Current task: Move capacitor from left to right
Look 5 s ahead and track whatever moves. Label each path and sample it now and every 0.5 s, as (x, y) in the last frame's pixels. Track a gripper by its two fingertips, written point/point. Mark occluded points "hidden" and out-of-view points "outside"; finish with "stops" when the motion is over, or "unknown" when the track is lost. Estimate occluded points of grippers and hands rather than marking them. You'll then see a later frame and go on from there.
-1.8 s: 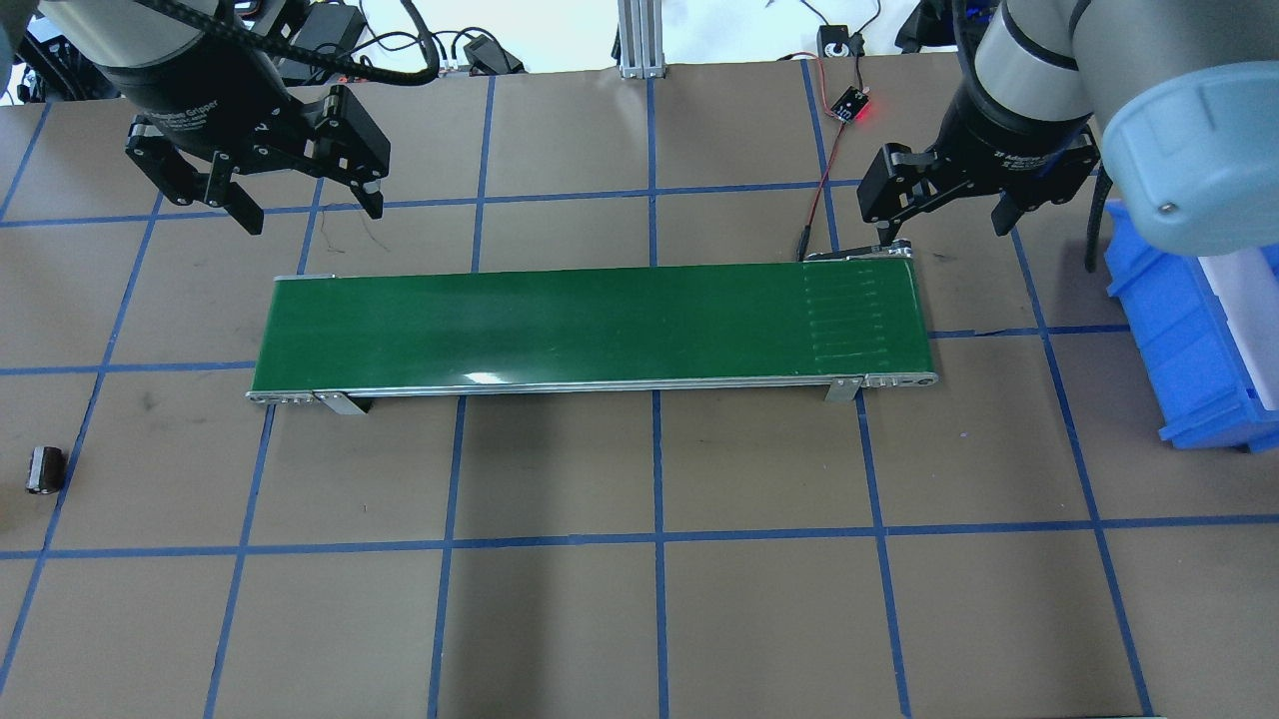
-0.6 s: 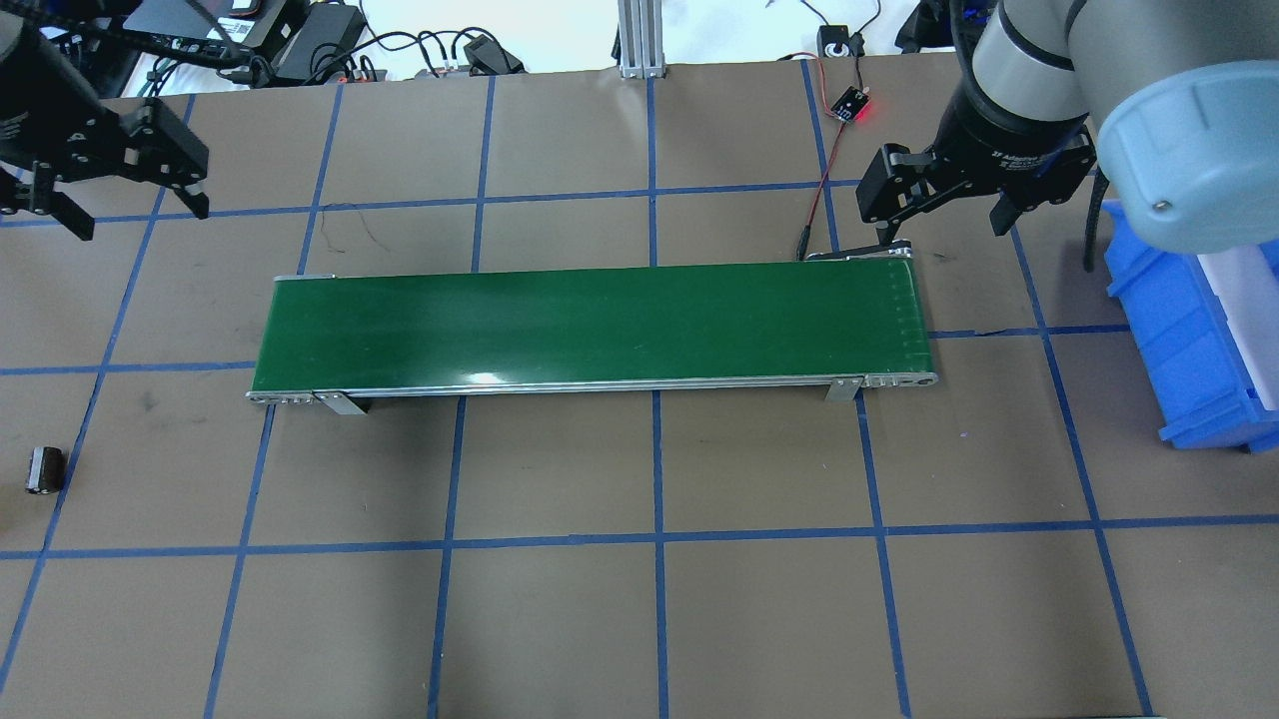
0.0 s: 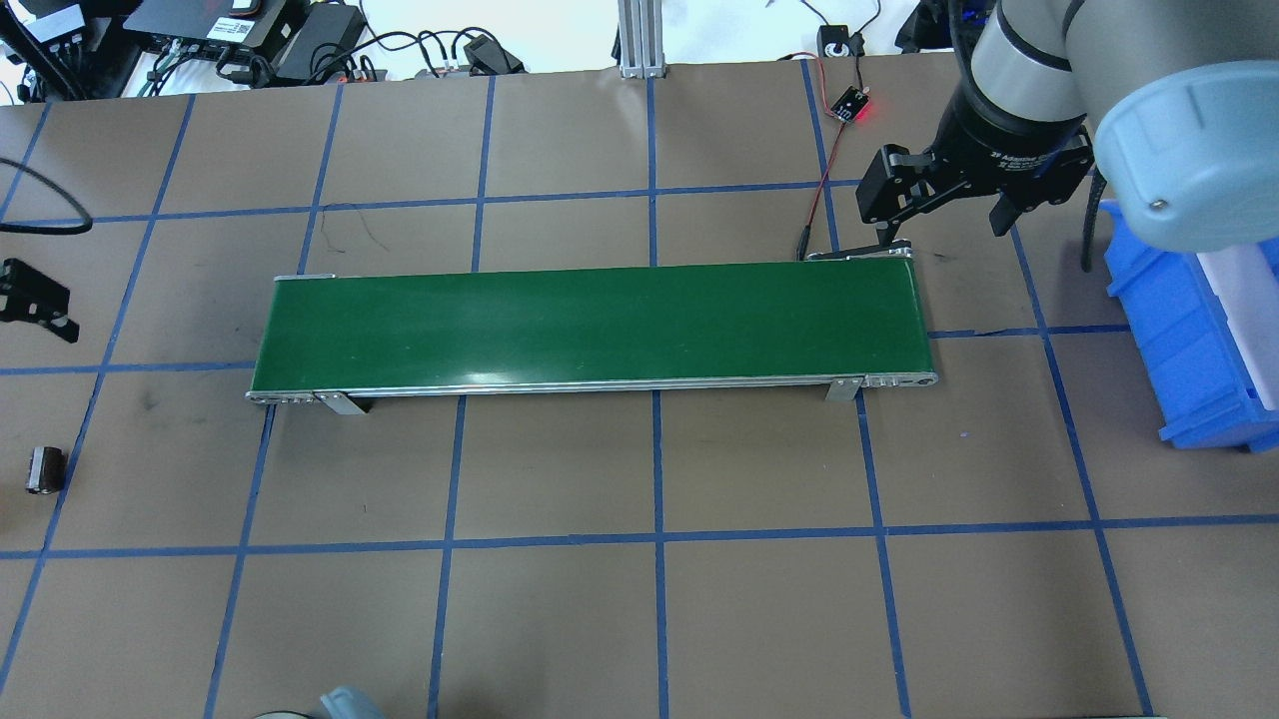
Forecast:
black cylindrical capacitor: (46, 469) (46, 469) (46, 469) (46, 469) (46, 469) (34, 445) (84, 390) (222, 328) (281, 301) (318, 298) (352, 299)
robot's left gripper: outside/(63, 331) outside/(33, 411) outside/(60, 436) (3, 457)/(72, 442) (14, 475)/(48, 468) outside/(22, 459) (59, 392)/(89, 391) (205, 331)/(233, 333) (266, 301)/(293, 303) (289, 297)/(315, 298) (292, 297)/(329, 297)
robot's right gripper: (886, 237)/(990, 228) (885, 237)/(990, 228) (885, 237)/(990, 228) (885, 238)/(989, 229) (884, 239)/(989, 230) (884, 238)/(988, 229) (885, 238)/(989, 229) (884, 238)/(989, 229) (886, 238)/(990, 229) (840, 247)/(935, 250) (808, 231)/(894, 238)

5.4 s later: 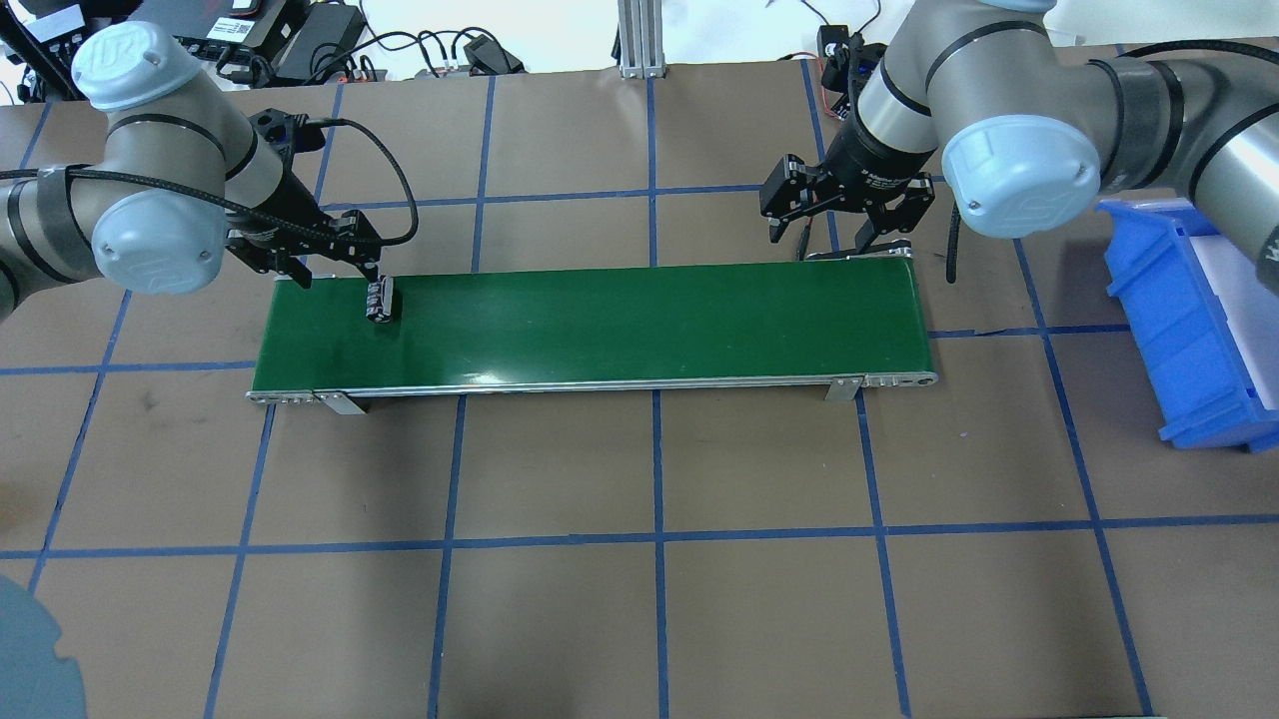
black cylindrical capacitor: (382, 300) (411, 299) (441, 298) (476, 296) (512, 295) (548, 294) (584, 292) (615, 292) (650, 291) (686, 289) (725, 289)
robot's left gripper: (307, 283)/(368, 277) (328, 282)/(411, 275) (289, 249)/(392, 242) (244, 197)/(356, 193) (255, 169)/(364, 165) (254, 155)/(363, 151) stops
robot's right gripper: (777, 235)/(856, 246) (768, 240)/(843, 251) (751, 245)/(823, 265) (744, 248)/(814, 271) (743, 242)/(813, 264) (744, 246)/(813, 259) (744, 261)/(813, 274) stops

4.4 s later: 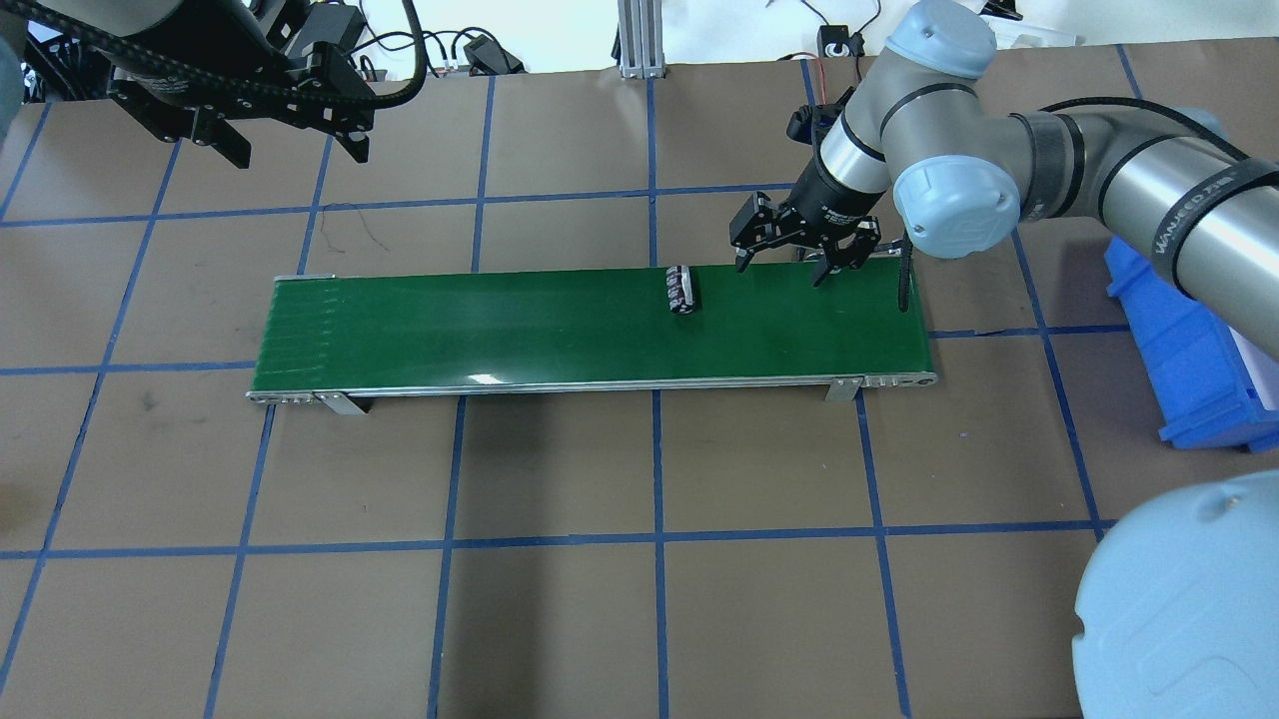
black cylindrical capacitor: (681, 290) (720, 289) (759, 288) (822, 272) (891, 253) (982, 242) (1119, 251) (1256, 260) (1253, 280) (1233, 295) (1229, 298)
robot's right gripper: (743, 266)/(811, 280) (743, 267)/(811, 281) (746, 271)/(813, 284) (778, 288)/(812, 290) (823, 275)/(849, 274) (1005, 232)/(1036, 227) (1247, 256)/outside outside (1250, 280)/outside (1223, 301)/(1251, 299) (1220, 301)/(1259, 297)

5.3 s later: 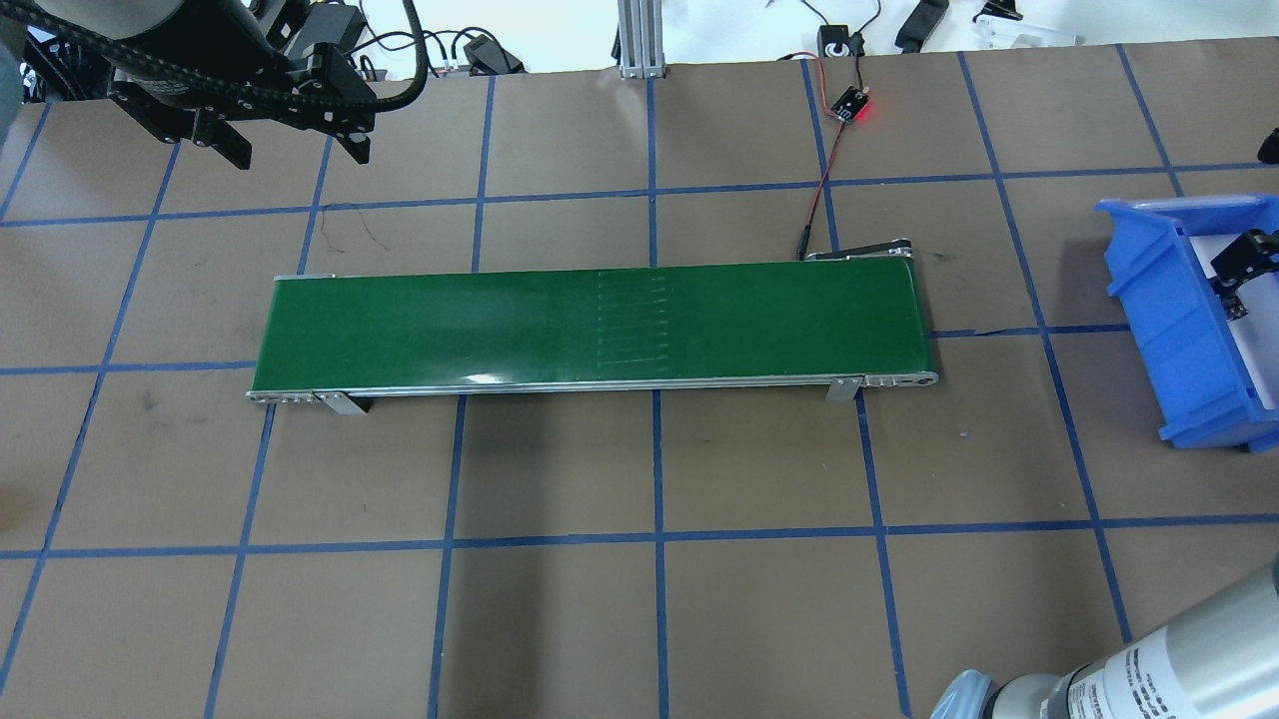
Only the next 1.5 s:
robot's right gripper: (1228, 291)/outside (1277, 278)/outside (1124, 256)/(1232, 254) (965, 256)/(1073, 262)

